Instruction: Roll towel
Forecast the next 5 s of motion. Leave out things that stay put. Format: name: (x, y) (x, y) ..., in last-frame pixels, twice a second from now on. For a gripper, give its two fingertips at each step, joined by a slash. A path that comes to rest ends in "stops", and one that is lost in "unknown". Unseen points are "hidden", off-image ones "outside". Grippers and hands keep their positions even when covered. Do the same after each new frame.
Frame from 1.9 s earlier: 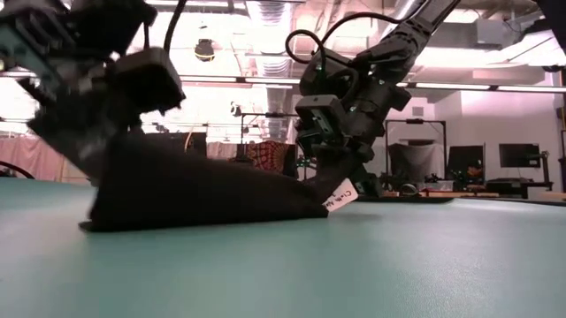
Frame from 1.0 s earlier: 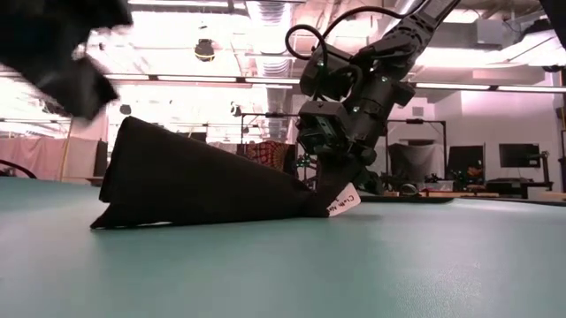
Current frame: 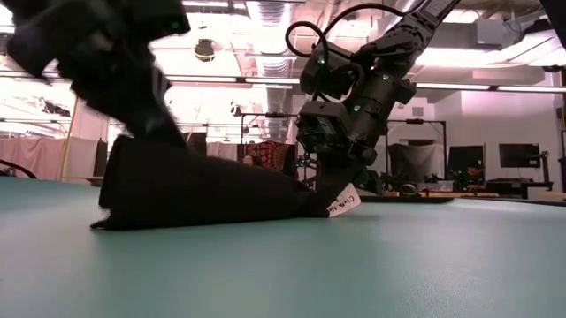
black cloth with white tag: (205, 190) (216, 197) (235, 206) (234, 205) (234, 204) (221, 210) (218, 207) (223, 204) (227, 206) (230, 208) (251, 203)
left gripper: (181, 157)/(189, 154) (172, 180)/(180, 177) (171, 207)/(181, 202) (170, 209)/(180, 204) (168, 210)/(178, 206) (154, 211)/(166, 206) (152, 194)/(162, 191) (163, 188)/(170, 186) (171, 196)/(177, 193) (180, 204)/(185, 200) (187, 205)/(193, 200)
right gripper: (313, 202)/(320, 206) (313, 202)/(320, 206) (320, 200)/(328, 203) (290, 182)/(297, 187) (260, 164)/(265, 170) (258, 182)/(263, 188) (270, 198)/(275, 204) (274, 198)/(279, 203) (274, 198)/(279, 203) (274, 198)/(279, 203) (257, 151)/(260, 157)

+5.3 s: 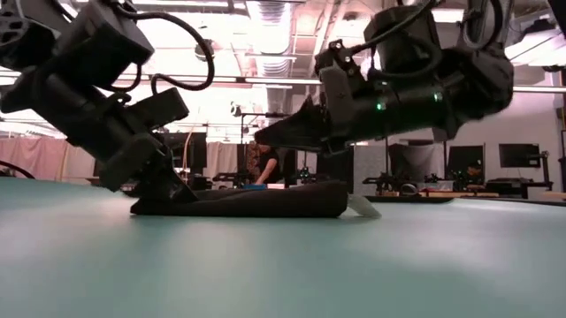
black cloth with white tag: (251, 202) (242, 205) (236, 203) (239, 204) (243, 205) stops
left gripper: (195, 206)/(201, 201) (195, 206)/(202, 202) (194, 153)/(199, 149) (190, 177)/(196, 173) (197, 178)/(202, 175) (210, 125)/(214, 123) (178, 63)/(181, 61) (155, 87)/(157, 84) (149, 99)/(151, 96) (145, 96)/(148, 92) (142, 93)/(145, 89)
right gripper: (254, 134)/(256, 140) (259, 188)/(262, 193) (259, 190)/(262, 194) (259, 190)/(262, 195) (262, 162)/(265, 166) (268, 90)/(272, 93) (360, 21)/(362, 26) (422, 42)/(424, 46) (446, 66)/(449, 69) (450, 68)/(452, 72) (453, 71)/(455, 75)

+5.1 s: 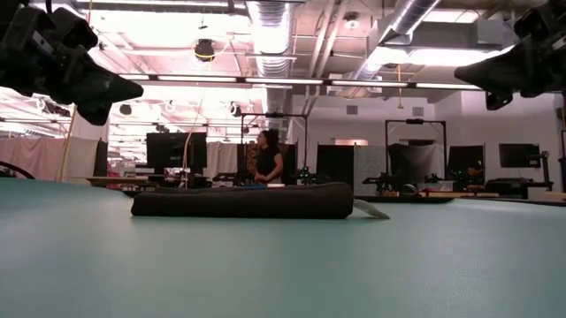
left gripper: (141, 93)/(144, 88) (141, 93)/(144, 89) (141, 95)/(143, 90) (147, 90)/(150, 86) (137, 81)/(140, 76) stops

